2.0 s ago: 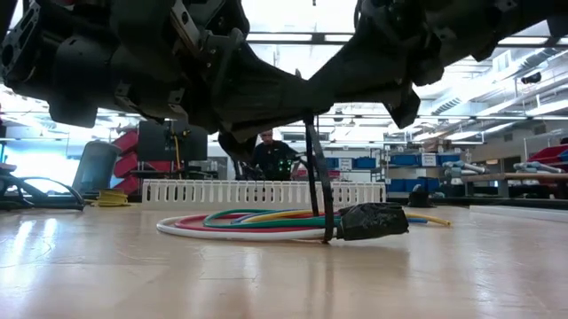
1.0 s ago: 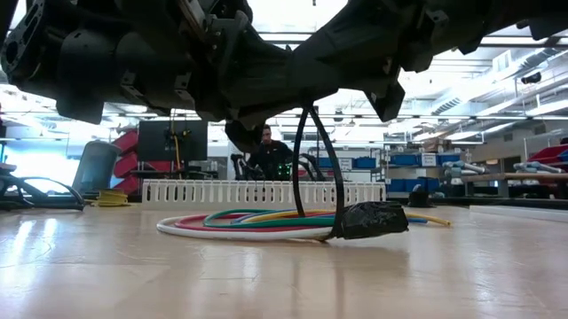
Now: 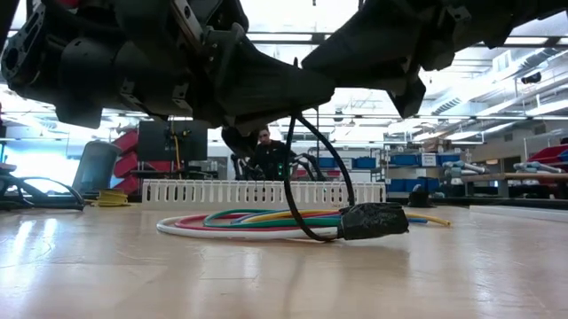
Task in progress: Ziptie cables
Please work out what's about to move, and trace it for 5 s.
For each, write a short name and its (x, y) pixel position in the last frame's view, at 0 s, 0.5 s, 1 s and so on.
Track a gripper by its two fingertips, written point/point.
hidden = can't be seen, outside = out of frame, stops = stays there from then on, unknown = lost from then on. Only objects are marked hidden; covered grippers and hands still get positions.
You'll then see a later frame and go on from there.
black zip tie: (315, 161) (319, 158) (315, 158) (316, 161) (314, 175) (315, 174) (316, 167) (304, 160) stops
robot's left gripper: (331, 91)/(331, 91) (342, 82)/(342, 82) (345, 87)/(345, 87) (343, 103)/(343, 103) (343, 119)/(343, 119) (343, 118)/(343, 118) (336, 103)/(336, 103) (323, 83)/(323, 83) (325, 87)/(325, 87) (325, 96)/(325, 96) (326, 97)/(326, 97)
robot's right gripper: (303, 68)/(305, 76) (287, 61)/(291, 75) (297, 83)/(297, 83) (296, 72)/(296, 72) (297, 67)/(297, 67) (307, 58)/(308, 63) (314, 69)/(321, 84) (303, 71)/(310, 85) (289, 79)/(294, 93) (286, 89)/(287, 93) (285, 76)/(285, 76)

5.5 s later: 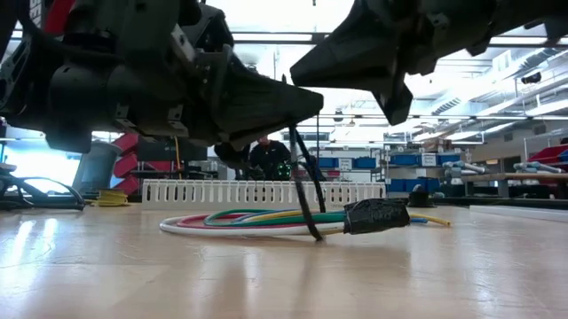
black zip tie: (304, 166) (301, 165) (306, 181) (309, 174) (311, 168) (315, 164) (322, 163) (329, 162) (336, 161) (340, 159) (335, 159)
robot's left gripper: (319, 104)/(319, 104) (307, 106)/(307, 106) (319, 139)/(319, 139) (328, 136)/(328, 136) (321, 118)/(321, 118) (346, 97)/(346, 97) (366, 86)/(366, 86) (366, 81)/(366, 81) (366, 78)/(366, 78) (366, 74)/(366, 74) (365, 65)/(365, 65)
robot's right gripper: (292, 76)/(292, 77) (297, 74)/(298, 80) (294, 122)/(296, 125) (293, 128)/(294, 130) (286, 115)/(287, 118) (297, 42)/(298, 45) (404, 71)/(404, 74) (363, 145)/(363, 147) (333, 168)/(333, 166) (325, 164)/(326, 163) (329, 175)/(329, 175)

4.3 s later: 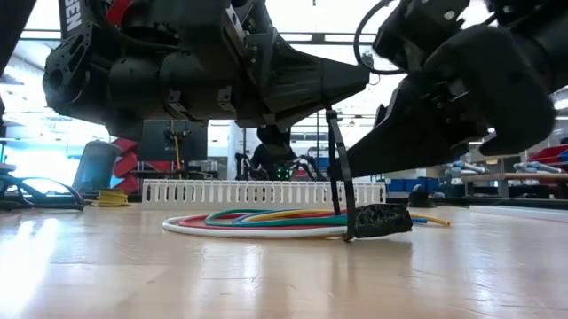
black zip tie: (340, 160) (341, 158) (328, 160) (326, 165) (325, 168) (343, 156) stops
robot's left gripper: (366, 78)/(366, 78) (366, 69)/(366, 69) (327, 96)/(327, 95) (296, 88)/(296, 85) (292, 83)/(291, 80) (291, 55)/(290, 51) (272, 135)/(269, 127) (292, 151)/(291, 146) (272, 115)/(273, 112) (323, 128)/(325, 126) (384, 99)/(404, 76)
robot's right gripper: (329, 173)/(328, 172) (320, 168)/(321, 168) (340, 166)/(340, 166) (341, 163)/(341, 163) (341, 162)/(341, 162) (345, 167)/(345, 167) (345, 166)/(345, 166) (389, 100)/(389, 100) (507, 93)/(507, 93) (512, 35)/(512, 35) (500, 24)/(482, 44)

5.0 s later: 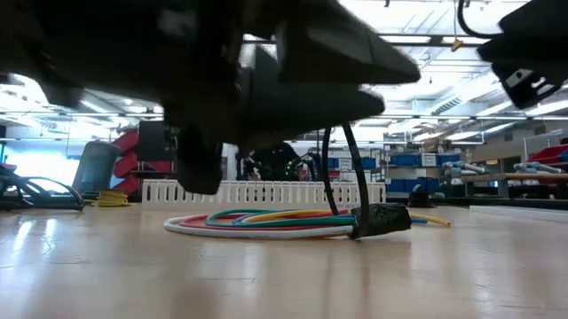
black zip tie: (343, 156) (343, 156) (343, 156) (344, 156) (356, 157) (354, 159) (353, 159) (356, 158) (360, 157) (358, 155) (352, 152)
robot's left gripper: (384, 99)/(404, 76) (365, 118)/(390, 95) (355, 168)/(373, 163) (410, 158)/(412, 157) (437, 143)/(437, 143) (427, 143)/(427, 143) (433, 136)/(433, 136) (438, 130)/(438, 130) (444, 122)/(444, 122) (445, 115)/(445, 115) (448, 89)/(448, 89)
robot's right gripper: (500, 24)/(482, 44) (484, 33)/(460, 55) (468, 42)/(445, 63) (459, 33)/(434, 59) (419, 47)/(399, 72) (363, 34)/(346, 59) (354, 54)/(342, 76) (349, 65)/(336, 88) (345, 75)/(344, 77) (348, 78)/(347, 78) (337, 84)/(337, 84)

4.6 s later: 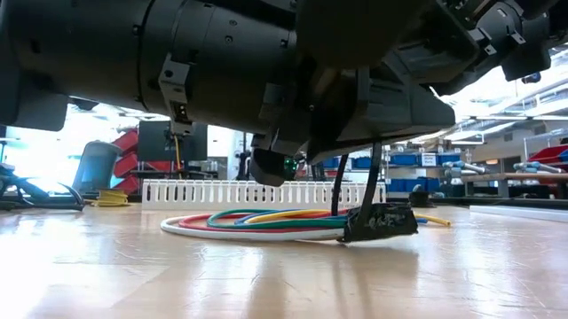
black zip tie: (358, 154) (351, 151) (344, 148) (345, 150) (353, 153) (353, 150) (351, 155) (343, 159) (330, 159) (309, 159) (313, 158)
multicolored cable bundle with black taped end: (304, 222) (301, 220) (298, 218) (297, 219) (297, 223) (297, 222) (297, 223) (297, 224) (297, 224) (275, 221) (281, 222)
robot's left gripper: (446, 111)/(446, 111) (433, 90)/(433, 90) (410, 114)/(410, 114) (431, 125)/(458, 105) (349, 113)/(368, 88) (360, 87)/(379, 61) (374, 93)/(389, 72) (375, 91)/(375, 91) (361, 96)/(361, 96) (350, 93)/(350, 93) (350, 92)/(350, 92)
robot's right gripper: (344, 79)/(344, 79) (339, 79)/(339, 79) (347, 63)/(347, 63) (349, 64)/(349, 65) (351, 71)/(351, 71) (351, 60)/(351, 60) (348, 58)/(348, 58) (344, 56)/(344, 56) (340, 65)/(338, 68) (384, 82)/(372, 96) (368, 69)/(358, 82)

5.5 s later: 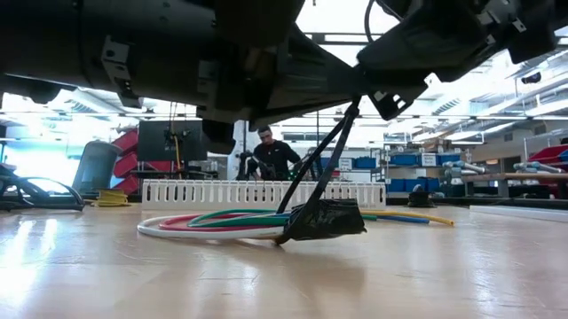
black zip tie: (321, 159) (320, 159) (320, 157) (321, 155) (322, 145) (322, 134) (323, 122) (326, 113) (316, 123) (320, 129) (326, 131)
multicolored cable bundle with black taped end: (282, 222) (282, 222) (283, 222) (284, 220) (286, 214) (289, 208) (291, 201) (290, 198) (292, 207) stops
robot's left gripper: (362, 84)/(362, 84) (362, 84)/(362, 84) (362, 84)/(362, 84) (361, 83)/(361, 83) (350, 129)/(350, 129) (345, 126)/(345, 126) (350, 77)/(350, 77) (352, 67)/(352, 67) (327, 83)/(327, 83) (336, 87)/(336, 87) (338, 89)/(338, 89)
robot's right gripper: (360, 60)/(351, 74) (363, 69)/(361, 72) (359, 75)/(359, 76) (353, 86)/(353, 86) (336, 55)/(336, 55) (337, 33)/(337, 33) (430, 54)/(430, 54) (353, 100)/(353, 100) (348, 56)/(345, 61) (332, 44)/(325, 59) (320, 61)/(319, 62)

